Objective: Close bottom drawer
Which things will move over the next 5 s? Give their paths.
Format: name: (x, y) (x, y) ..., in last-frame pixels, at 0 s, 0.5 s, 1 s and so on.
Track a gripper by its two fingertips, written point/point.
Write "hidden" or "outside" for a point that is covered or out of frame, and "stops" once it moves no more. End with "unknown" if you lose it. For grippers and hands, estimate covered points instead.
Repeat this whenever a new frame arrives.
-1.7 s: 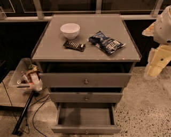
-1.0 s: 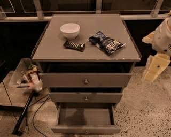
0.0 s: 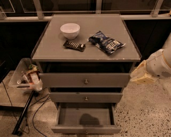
robot gripper with yellow fingers: (131, 75)/(130, 80) (126, 81)/(126, 85) (122, 86)/(122, 90) (117, 95)/(117, 99) (111, 112)/(111, 116) (112, 111)/(111, 114) (115, 105)/(114, 108) (114, 106)/(113, 109) (110, 111)/(110, 114) (108, 118)/(107, 120) (105, 124)/(104, 127)

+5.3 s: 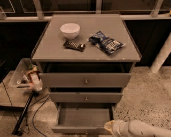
gray wooden drawer with knob: (86, 118) (86, 118) (86, 118) (86, 118) (86, 118) (86, 118) (86, 118) (86, 118) (86, 118) (86, 112) (86, 110)
robot gripper with yellow fingers: (105, 124)/(104, 127) (104, 127)/(103, 129) (105, 130)/(104, 133) (104, 131)/(103, 134) (103, 132)/(102, 134) (102, 132)/(102, 135) (102, 133)/(101, 135) (102, 133)/(101, 135) (100, 130)/(100, 136) (101, 122)/(97, 136) (99, 118)/(96, 130)

